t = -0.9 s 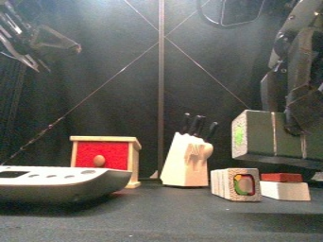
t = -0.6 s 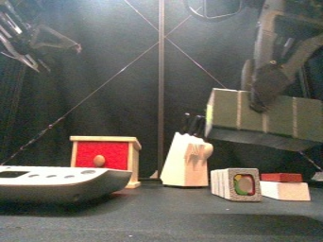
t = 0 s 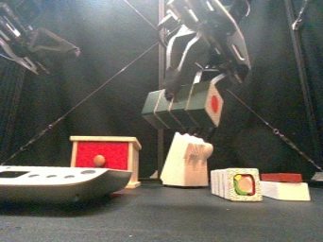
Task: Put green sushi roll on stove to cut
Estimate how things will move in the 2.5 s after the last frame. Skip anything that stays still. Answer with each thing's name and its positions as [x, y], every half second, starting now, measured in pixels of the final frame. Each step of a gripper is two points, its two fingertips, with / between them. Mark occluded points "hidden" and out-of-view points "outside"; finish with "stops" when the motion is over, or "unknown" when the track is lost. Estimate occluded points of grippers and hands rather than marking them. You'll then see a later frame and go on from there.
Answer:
green sushi roll: [183, 106] [144, 114] [115, 131] [110, 139] [105, 148] [102, 153]
right gripper: [169, 98]/[191, 104] [128, 105]/[153, 116] [108, 115]/[131, 140] [104, 119]/[130, 145] [99, 123]/[130, 150] [96, 125]/[129, 153]

